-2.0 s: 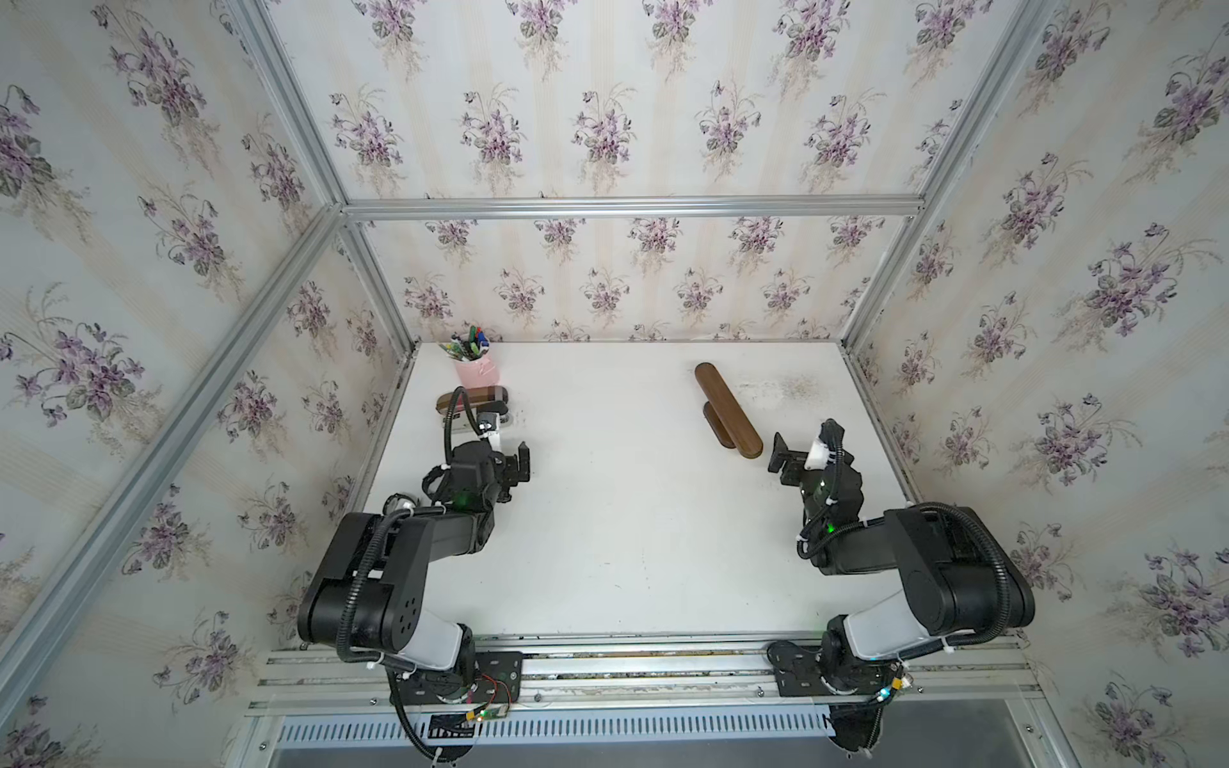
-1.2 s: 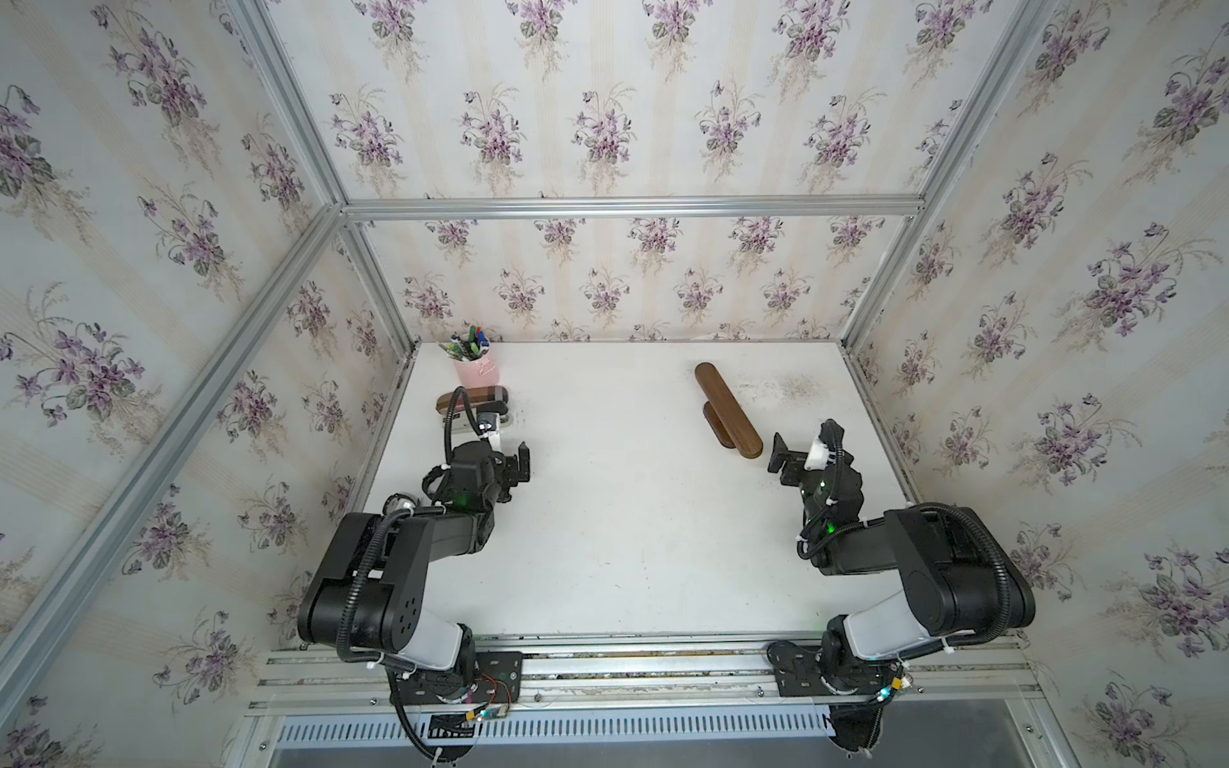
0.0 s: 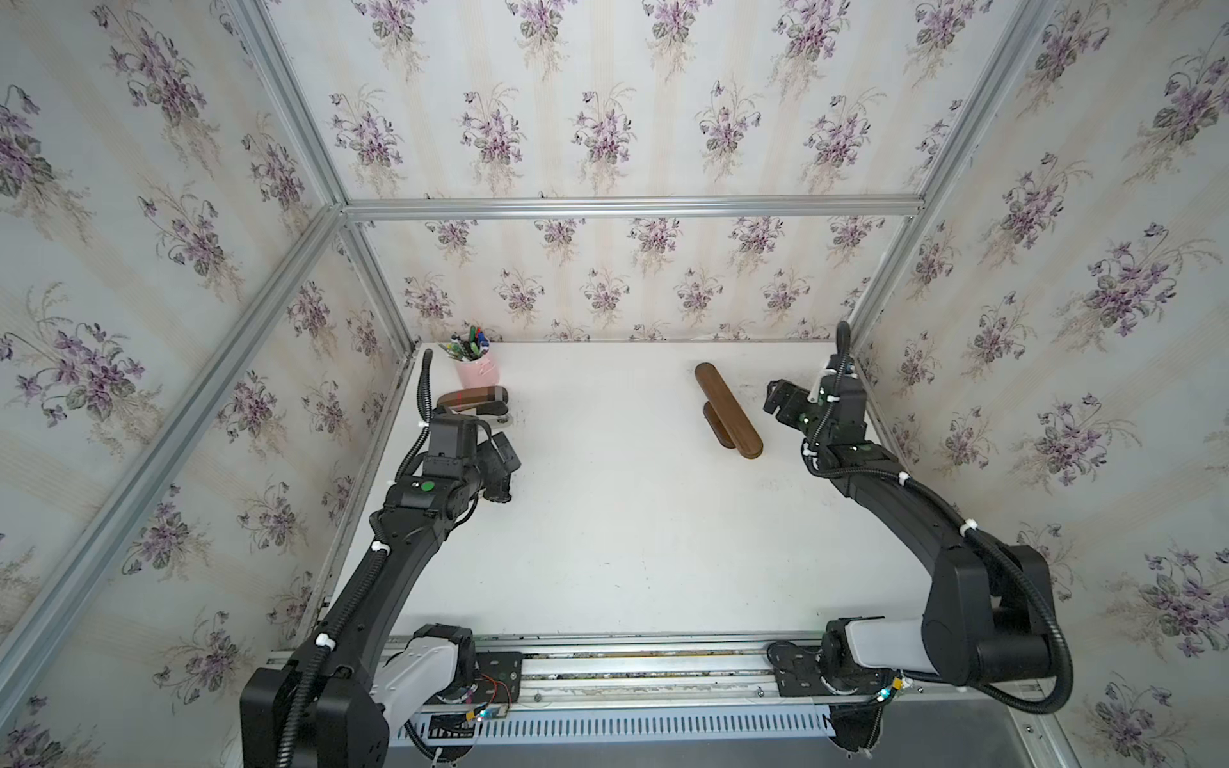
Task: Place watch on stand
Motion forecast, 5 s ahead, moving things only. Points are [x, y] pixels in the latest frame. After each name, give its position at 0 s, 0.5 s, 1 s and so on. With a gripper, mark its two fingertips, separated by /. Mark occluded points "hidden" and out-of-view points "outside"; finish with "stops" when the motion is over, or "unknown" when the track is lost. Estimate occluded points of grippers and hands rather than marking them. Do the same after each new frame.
wooden watch stand: [728, 409] [728, 409] [726, 411] [712, 417] [662, 442] [632, 458] [634, 457] [639, 453] [649, 449] [657, 444] [657, 440]
robot's left gripper: [465, 473]/[509, 449] [496, 473]/[541, 456] [505, 479]/[550, 464] [506, 472]/[551, 457] [501, 471]/[547, 456] [508, 479]/[551, 462] [519, 462]/[562, 447] [567, 427]/[608, 416] [590, 430]/[630, 422] [596, 441]/[637, 433] [584, 441]/[628, 434]
robot's right gripper: [769, 385]/[808, 401] [712, 397]/[752, 403] [708, 412]/[738, 414] [700, 420]/[720, 418] [639, 456]/[658, 445] [623, 468]/[639, 455] [635, 471]/[664, 452] [656, 490]/[693, 471] [677, 474]/[718, 463] [690, 457]/[732, 452] [698, 455]/[741, 452]

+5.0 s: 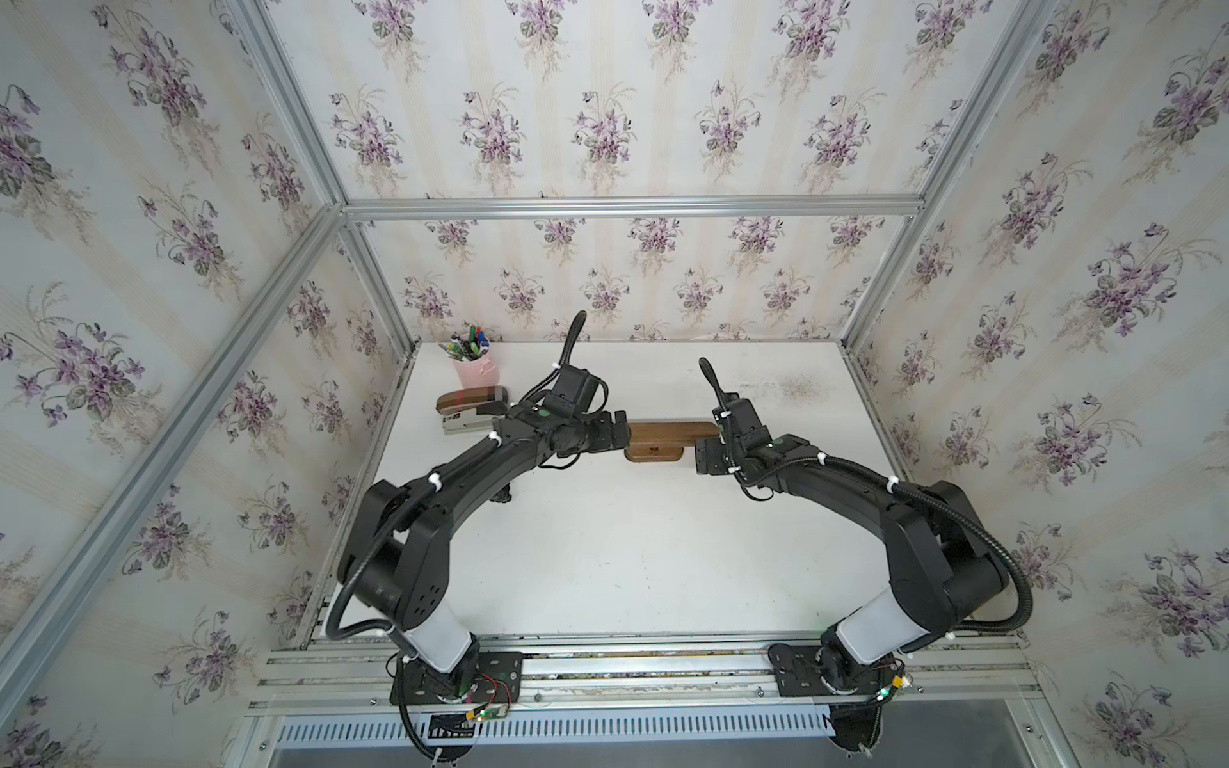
black watch: [497, 486] [497, 486] [497, 486] [502, 485] [509, 483] [516, 481] [530, 481] [539, 482] [544, 483] [572, 483] [616, 470]
robot's left gripper: [584, 441]/[628, 434] [471, 476]/[521, 460] [476, 484]/[523, 469] [493, 485]/[538, 470] [510, 485]/[545, 474] [494, 473]/[522, 463] [505, 479]/[526, 471] [515, 482]/[537, 473] [524, 484]/[534, 481] [558, 483]/[559, 483] [603, 470]/[605, 469]
robot's right gripper: [698, 455]/[741, 452] [657, 482]/[696, 469] [657, 487]/[696, 473] [658, 487]/[696, 473] [656, 488]/[694, 473] [655, 490]/[692, 475] [655, 493]/[692, 478] [654, 493]/[691, 477] [653, 492]/[690, 476] [654, 479]/[690, 471] [638, 473]/[663, 473]

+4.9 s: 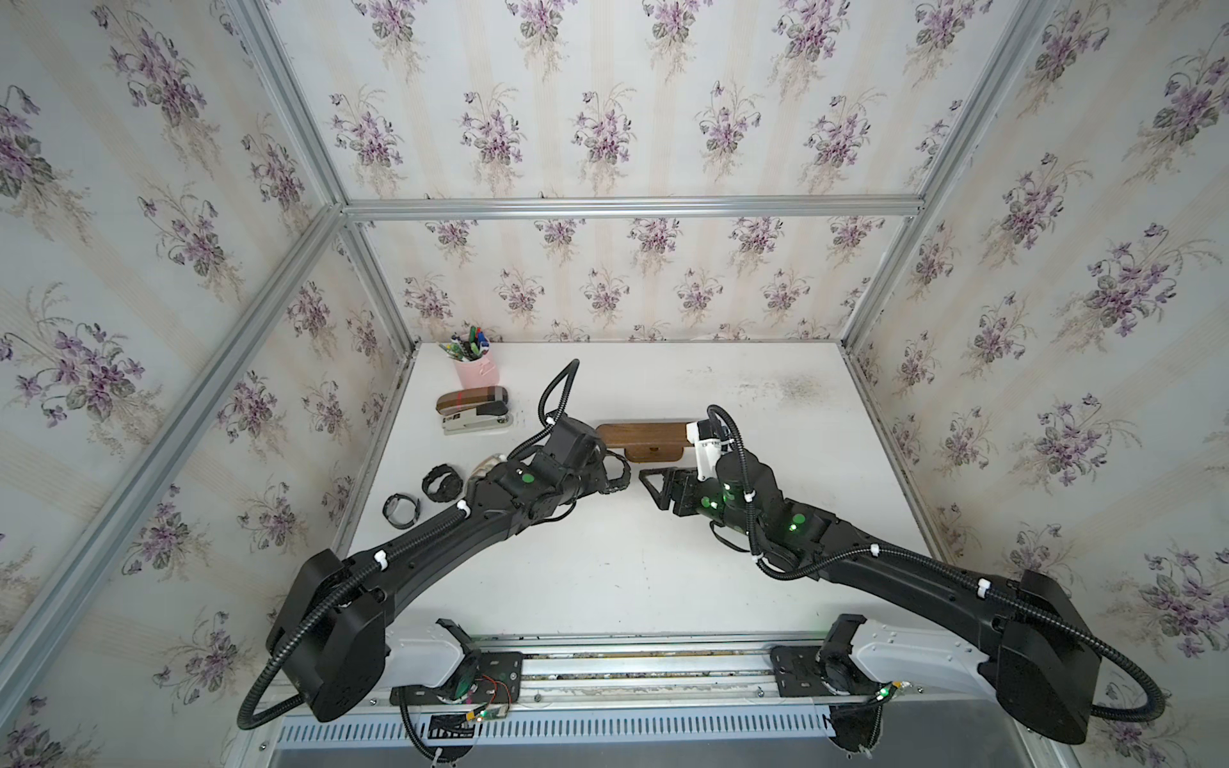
black watch: [611, 470] [639, 467] [641, 467] [641, 465] [638, 463] [635, 462] [632, 461] [640, 455] [640, 455] [670, 439] [714, 428]
robot's left gripper: [594, 471]/[596, 471] [624, 464]/[625, 464] [621, 465]/[625, 465] [601, 449]/[634, 458] [625, 456]/[634, 462] [631, 463]/[633, 463] [620, 463]/[621, 462] [635, 459]/[636, 458] [634, 460]/[636, 459] [621, 468]/[636, 461] [564, 459]/[592, 446]
robot's right gripper: [641, 474]/[668, 473] [635, 473]/[652, 473] [643, 467]/[652, 466] [644, 464]/[653, 461] [642, 472]/[652, 467] [641, 470]/[663, 461] [647, 470]/[678, 456] [636, 463]/[664, 451] [638, 464]/[658, 455] [643, 457]/[663, 450] [720, 423]/[742, 426]

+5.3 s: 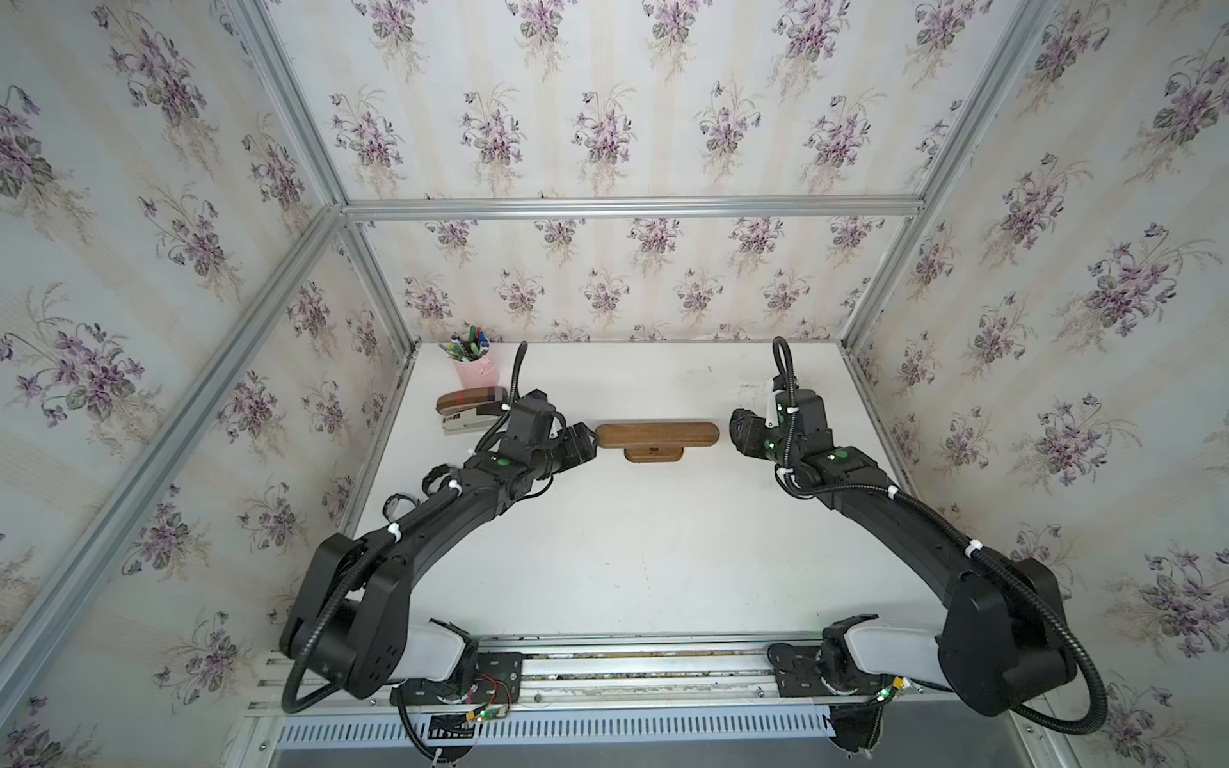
black watch: [745, 430] [739, 430] [727, 428] [707, 430] [685, 433] stops
robot's left gripper: [566, 452]/[597, 439] [585, 444]/[615, 433] [606, 440]/[629, 434] [610, 441]/[632, 436] [612, 443]/[632, 438] [611, 443]/[631, 437] [605, 440]/[629, 433] [532, 449]/[566, 438] [436, 501]/[472, 471] [429, 481]/[469, 455] [443, 483]/[474, 466]
robot's right gripper: [735, 426]/[757, 430] [728, 424]/[750, 428] [714, 427]/[735, 430] [698, 429]/[720, 430] [674, 432]/[696, 430] [666, 434]/[690, 432] [662, 434]/[696, 433] [680, 445]/[723, 442] [688, 464]/[726, 462] [688, 472]/[725, 470] [688, 476]/[725, 473]

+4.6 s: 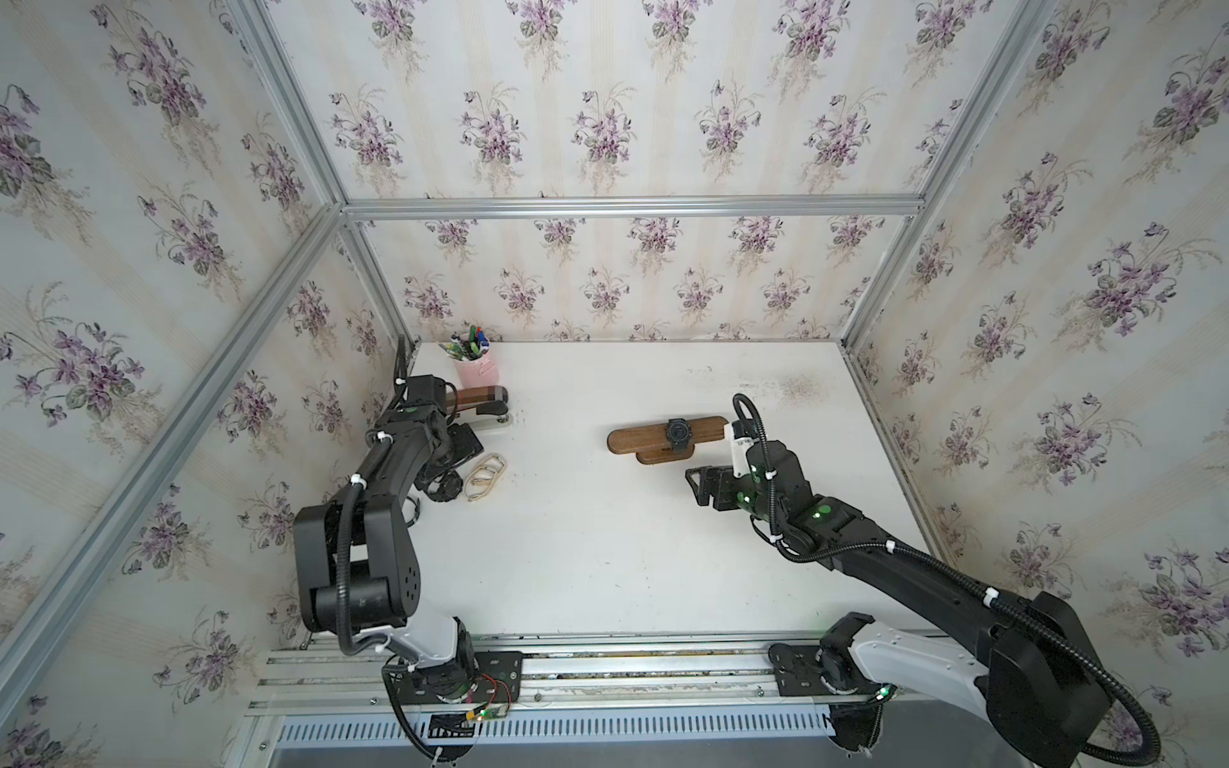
black watch: [442, 482] [444, 488] [444, 495] [447, 493] [449, 483] [484, 460] [571, 448] [638, 465] [665, 471] stops
robot's left gripper: [433, 477]/[471, 453] [444, 485]/[473, 468] [449, 498]/[470, 486] [460, 493]/[468, 489] [459, 482]/[467, 479] [474, 463]/[482, 459] [576, 447]/[584, 447] [648, 472]/[655, 475] [671, 473]/[678, 479] [666, 471]/[673, 476] [660, 469]/[681, 485]
robot's right gripper: [688, 474]/[725, 471] [687, 477]/[724, 473] [684, 478]/[720, 474] [681, 477]/[717, 472] [680, 475]/[715, 470] [679, 472]/[713, 468] [670, 466]/[701, 461] [656, 463]/[684, 462] [659, 457]/[684, 461] stops

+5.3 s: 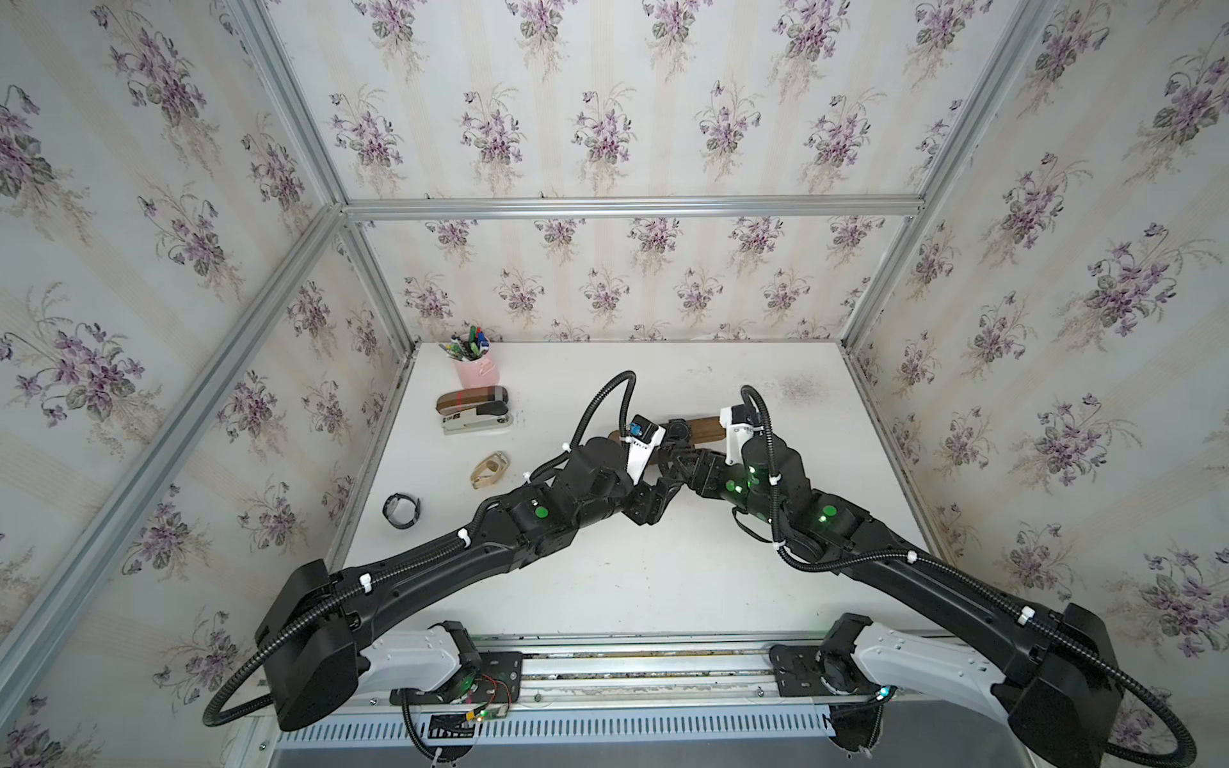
black watch: [676, 463] [666, 471] [658, 478] [651, 475] [638, 465] [646, 466] [653, 466] [669, 454] [733, 418] [733, 423] [732, 428]
robot's left gripper: [649, 465]/[679, 485] [614, 449]/[649, 460] [633, 449]/[658, 457] [646, 455]/[648, 455] [631, 453]/[634, 453] [639, 454]/[642, 454] [651, 457]/[654, 457] [638, 456]/[656, 458] [586, 447]/[612, 444] [590, 457]/[616, 450] [604, 451]/[622, 445]
robot's right gripper: [675, 455]/[692, 458] [675, 457]/[691, 457] [655, 470]/[669, 467] [651, 467]/[666, 464] [649, 465]/[677, 458] [648, 472]/[676, 462] [654, 468]/[670, 462] [665, 454]/[683, 451] [733, 419]/[753, 423] [740, 424]/[761, 429] [727, 427]/[748, 430]

